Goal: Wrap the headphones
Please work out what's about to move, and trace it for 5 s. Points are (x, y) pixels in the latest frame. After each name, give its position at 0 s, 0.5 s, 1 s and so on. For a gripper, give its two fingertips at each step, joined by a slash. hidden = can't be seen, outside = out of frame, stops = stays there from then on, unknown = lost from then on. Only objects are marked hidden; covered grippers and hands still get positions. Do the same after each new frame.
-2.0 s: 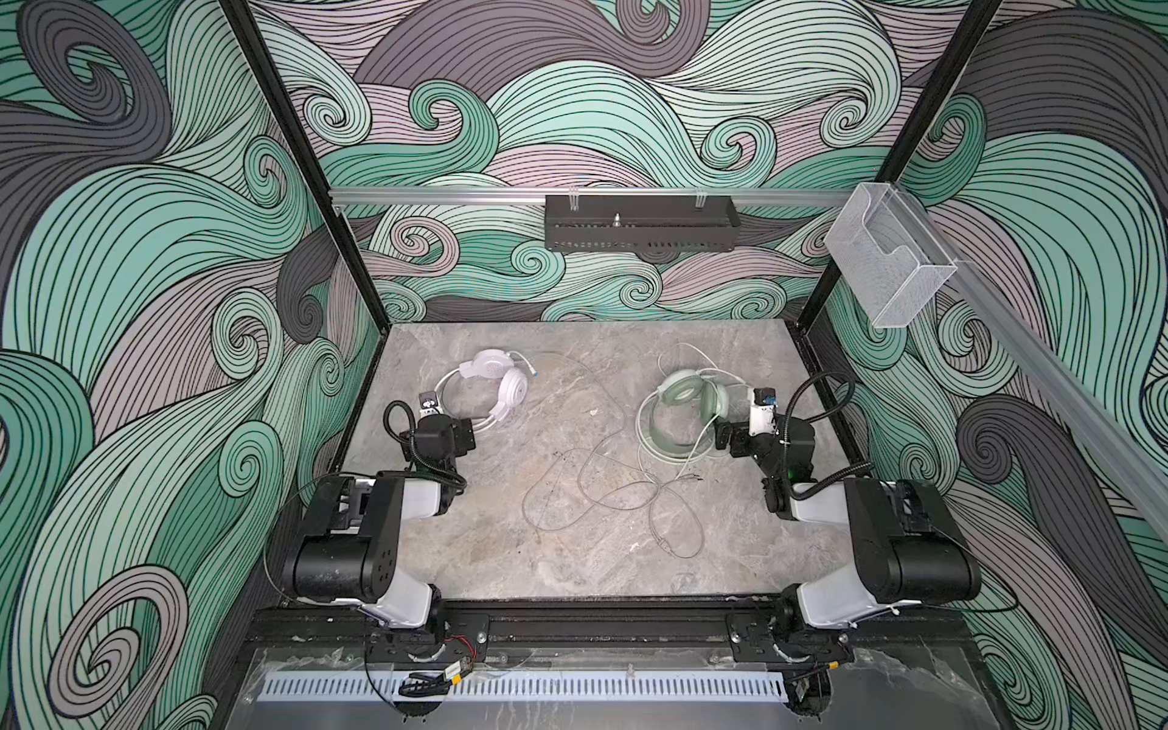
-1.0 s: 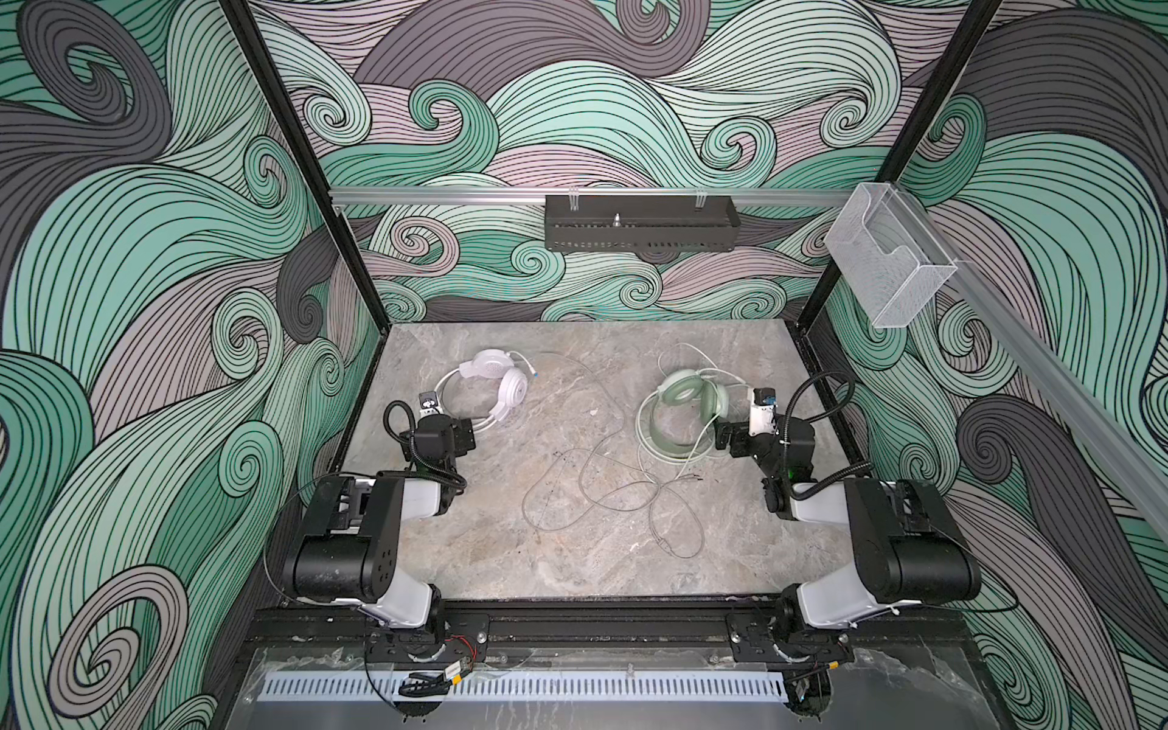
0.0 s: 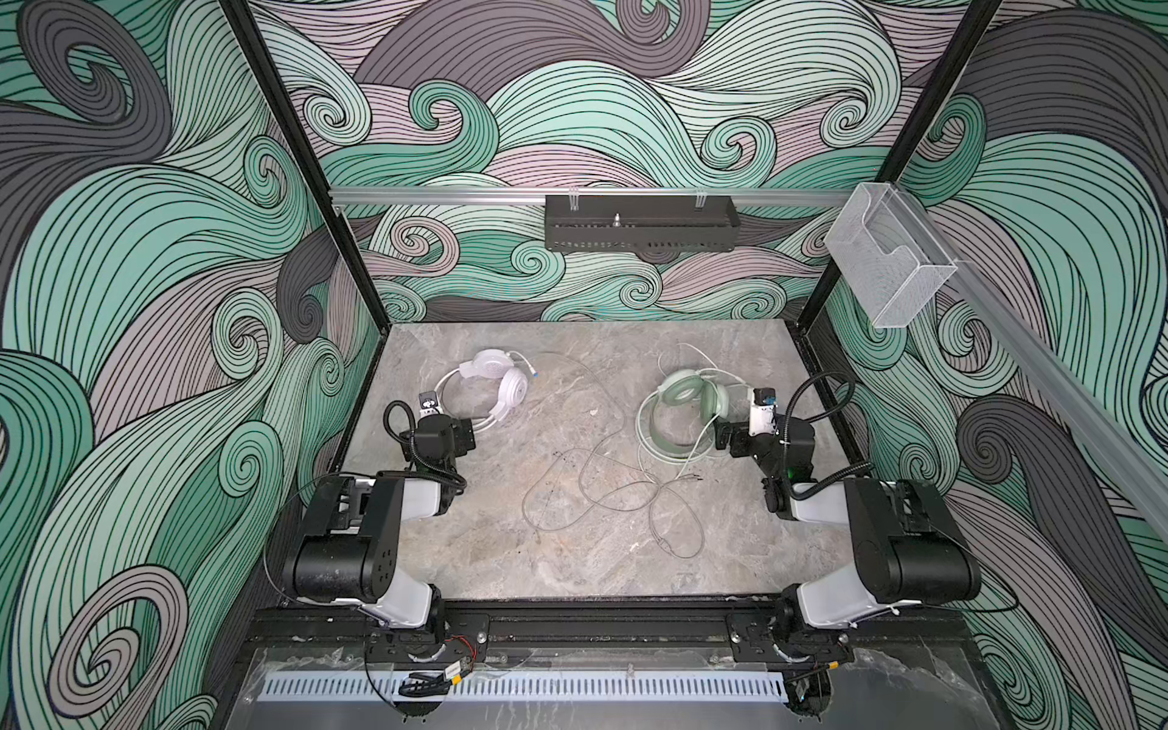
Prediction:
white wired headphones: (487, 389) (487, 389) (487, 389) (487, 389) (487, 389) (487, 389) (487, 389) (487, 389) (493, 397) (508, 418) (547, 437)
robot's left gripper: (416, 430)/(459, 421) (415, 430)/(458, 421) (416, 421)/(460, 412) (405, 420)/(449, 404) (424, 429)/(463, 404) (430, 421)/(470, 398) (425, 433)/(463, 410) (435, 427)/(469, 404) (445, 437)/(463, 424) (462, 444)/(463, 444) (492, 446)/(493, 445)
robot's right gripper: (714, 416)/(755, 411) (716, 416)/(758, 412) (726, 414)/(770, 414) (725, 375)/(771, 378) (682, 371)/(726, 376) (668, 397)/(713, 395) (657, 409)/(701, 398) (652, 406)/(696, 393) (652, 401)/(696, 388) stops

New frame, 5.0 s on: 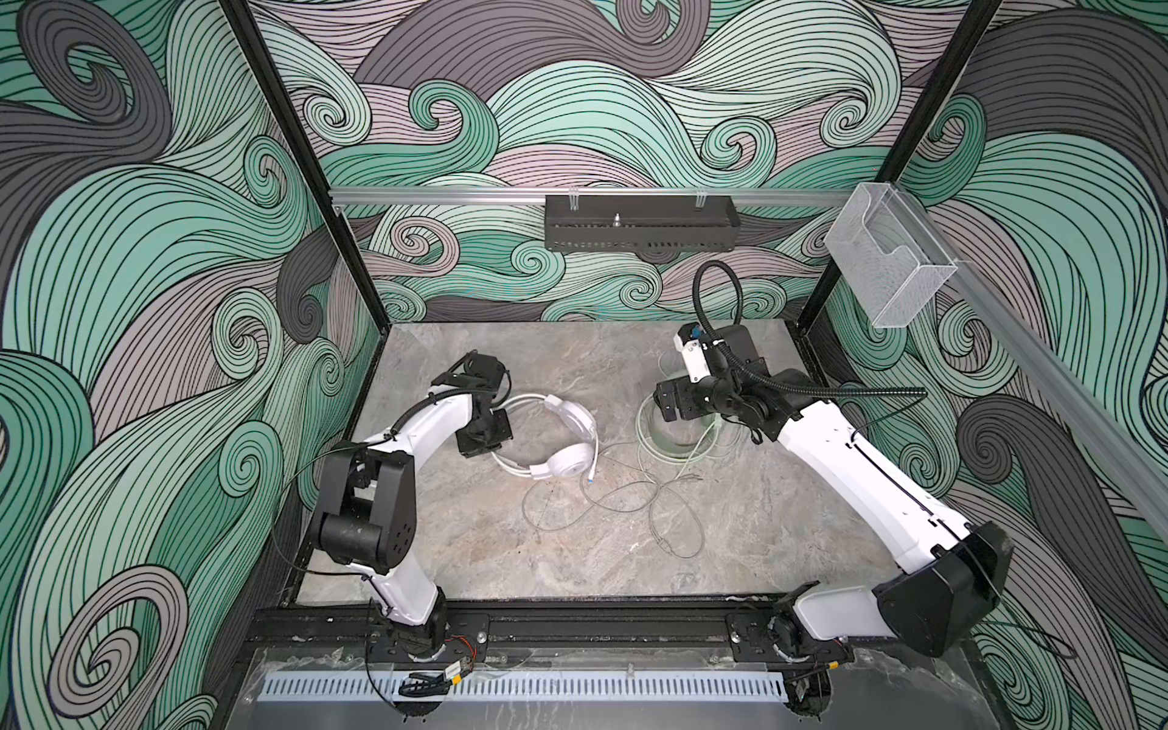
white wired headphones: (549, 438) (555, 465) (548, 467) (548, 466) (552, 449) (545, 389) (563, 366) (572, 355) (579, 332) (581, 315) (584, 294)
robot's left gripper: (493, 451)/(494, 450) (498, 478)/(501, 477) (486, 481)/(515, 473) (487, 476)/(509, 470) (492, 466)/(494, 466) (475, 372)/(477, 372) (492, 332)/(494, 332) (501, 329)/(503, 329) (505, 310)/(507, 310) (506, 306)/(508, 306) (511, 287)/(513, 287)
robot's right gripper: (656, 397)/(701, 384) (653, 404)/(697, 391) (655, 403)/(699, 390) (655, 403)/(699, 390) (655, 404)/(699, 388) (669, 430)/(704, 394) (661, 443)/(690, 399) (644, 441)/(667, 402) (640, 439)/(652, 418) (634, 436)/(647, 415) (625, 435)/(636, 419)

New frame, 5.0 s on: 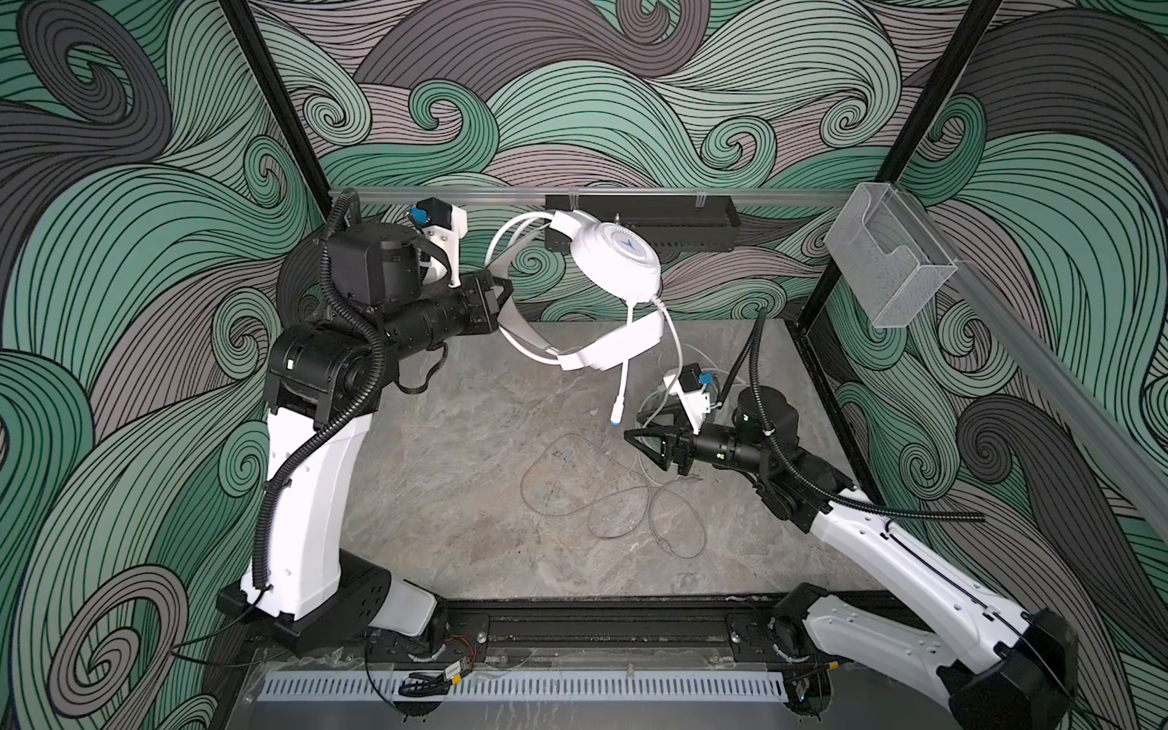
white wired headphones: (584, 294) (584, 296) (533, 347) (552, 406) (584, 454) (605, 480) (614, 488) (620, 477) (627, 442) (631, 387) (630, 358)
robot's left gripper: (511, 288)/(512, 288) (511, 291)/(513, 290) (465, 347)/(467, 347) (492, 380)/(494, 381) (530, 417)/(532, 418) (555, 424)/(557, 425) (566, 432)/(567, 434) (570, 421)/(572, 422) (573, 383)/(574, 383) (568, 346)/(570, 346) (563, 330)/(565, 330)
robot's right gripper: (625, 435)/(636, 418) (630, 430)/(631, 428) (707, 406)/(709, 404) (675, 381)/(676, 379) (636, 371)/(637, 369) (640, 377)/(641, 374) (644, 387)/(651, 368) (649, 399)/(669, 366) (644, 402)/(672, 368) (624, 400)/(644, 379) (614, 402)/(624, 392)

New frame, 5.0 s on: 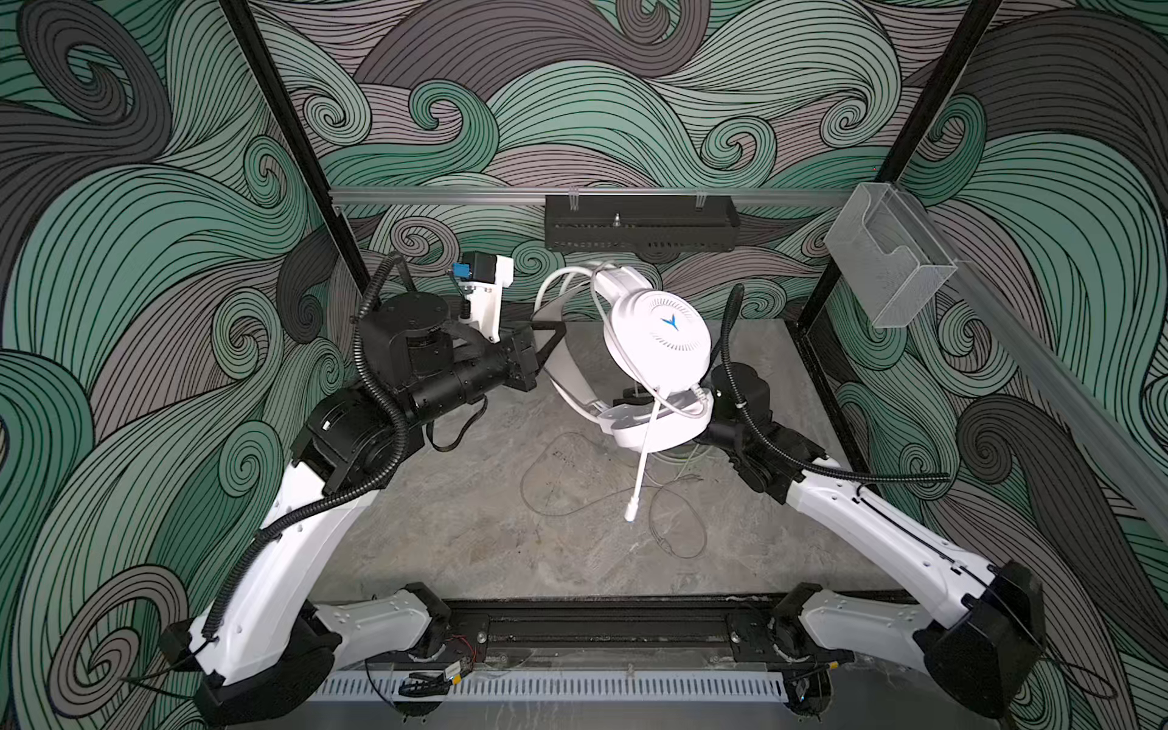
white wired headphones: (630, 356) (630, 319) (628, 309) (615, 286) (601, 278) (592, 299) (587, 337) (585, 381) (589, 404) (596, 423) (606, 426)
robot's left gripper: (563, 328)/(565, 329) (558, 303)/(560, 303) (556, 296)/(557, 295) (536, 286)/(538, 285) (524, 290)/(526, 289) (513, 302)/(515, 302) (518, 331)/(519, 331) (517, 357)/(519, 357) (538, 368)/(539, 369) (553, 382)/(555, 383) (555, 387)/(557, 388)
robot's right gripper: (614, 403)/(624, 393) (614, 415)/(622, 408) (609, 416)/(611, 415) (619, 434)/(620, 432) (628, 472)/(629, 471) (620, 492)/(621, 490) (604, 472)/(604, 470) (606, 459)/(607, 457) (596, 458)/(596, 455) (590, 446)/(590, 443) (604, 441)/(605, 438)

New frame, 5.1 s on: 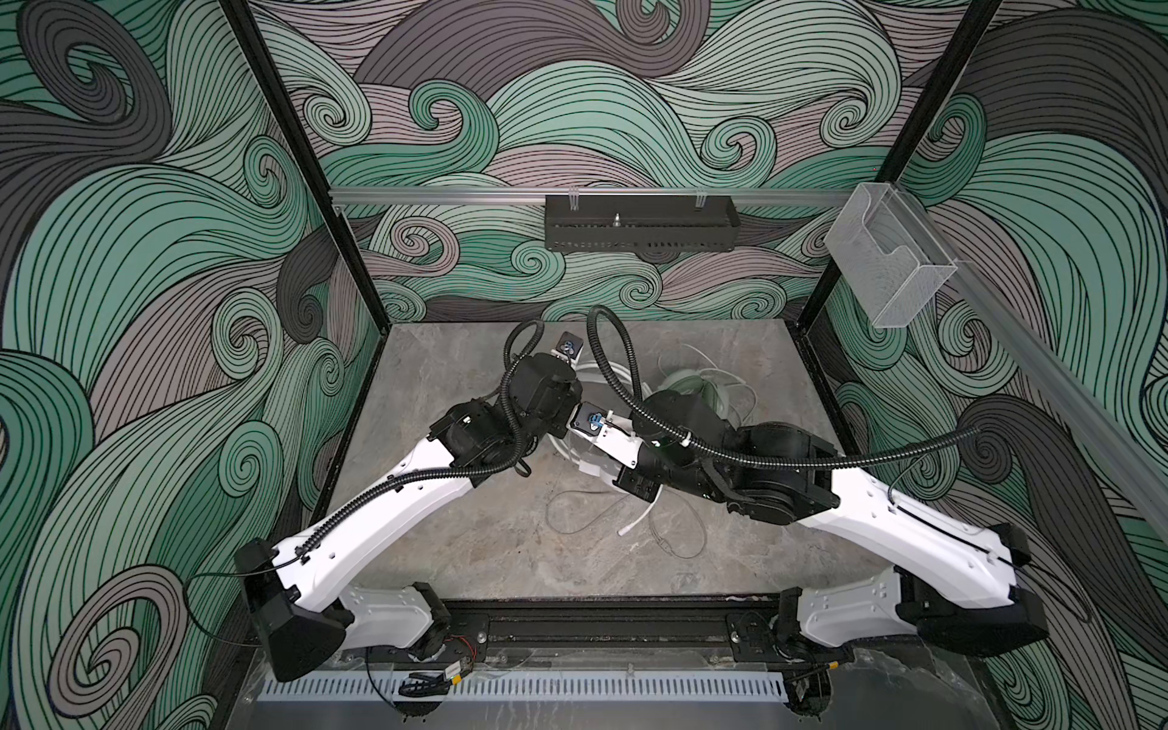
white wired headphones: (608, 425) (606, 440) (589, 451) (589, 450) (588, 449) (583, 438) (571, 411) (572, 407) (588, 434) (597, 447) (607, 446)
robot's left gripper: (558, 386)/(559, 387) (550, 400)/(552, 400) (539, 402)/(541, 403) (528, 396)/(530, 397) (532, 398)/(534, 400) (519, 391)/(521, 392) (498, 376)/(499, 377) (495, 368)/(497, 369) (521, 386)/(523, 387) (535, 392)/(537, 393) (541, 390)/(543, 391)
robot's right gripper: (601, 442)/(602, 440) (606, 430)/(607, 427) (627, 416)/(628, 414) (633, 404)/(634, 402) (638, 392)/(639, 390) (640, 380)/(641, 377) (640, 389)/(642, 387) (631, 384)/(633, 381) (646, 360)/(648, 357) (649, 352)/(652, 347) (673, 354)/(679, 348)

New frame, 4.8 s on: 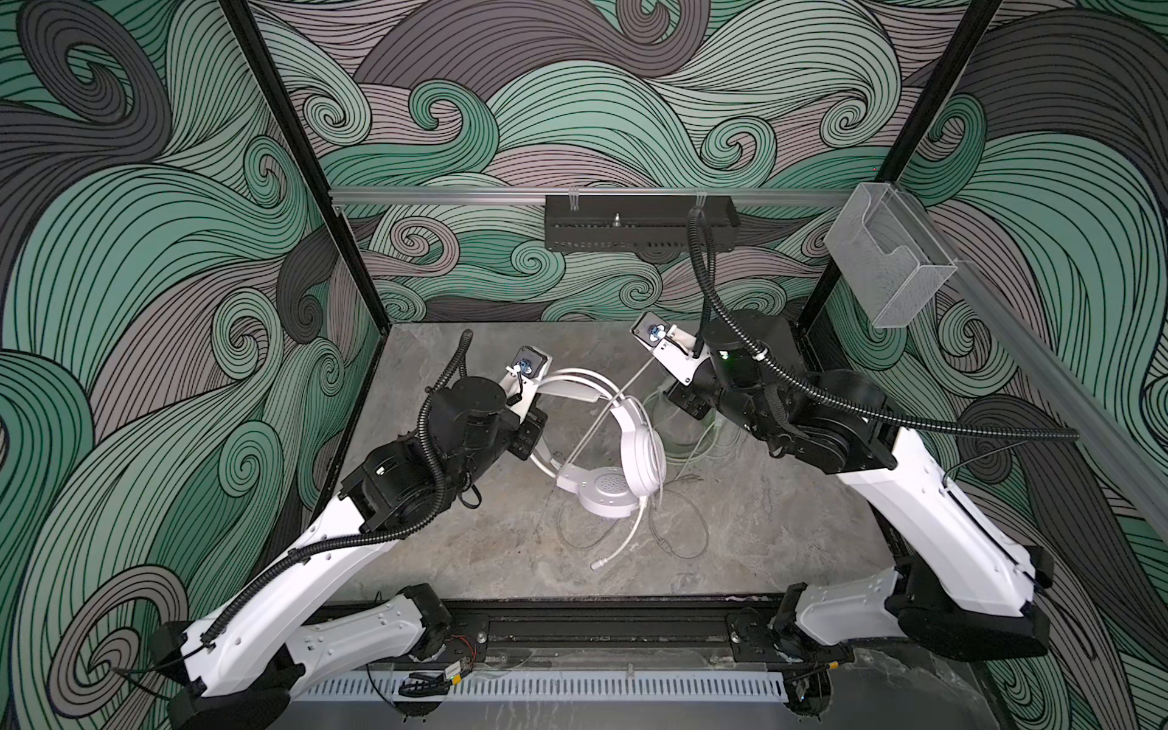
white wired headphones: (602, 445) (613, 447) (623, 414) (641, 367) (655, 330) (653, 319) (650, 312) (644, 310) (622, 291) (611, 290) (607, 301)
robot's left gripper: (539, 392)/(541, 393) (546, 387)/(548, 388) (547, 355)/(549, 357) (557, 315)/(559, 316) (568, 292)/(570, 292) (563, 285)/(565, 285) (559, 282)/(561, 283) (555, 286)/(557, 287) (542, 286)/(544, 286) (515, 285)/(517, 284) (509, 295)/(511, 294)
robot's right gripper: (666, 351)/(670, 346) (659, 363)/(669, 353) (640, 363)/(656, 346) (620, 382)/(634, 365) (609, 385)/(623, 370) (586, 389)/(596, 379) (572, 397)/(581, 388) (561, 395)/(567, 389) (564, 396)/(565, 395) (583, 437)/(584, 435) (594, 465)/(596, 463)

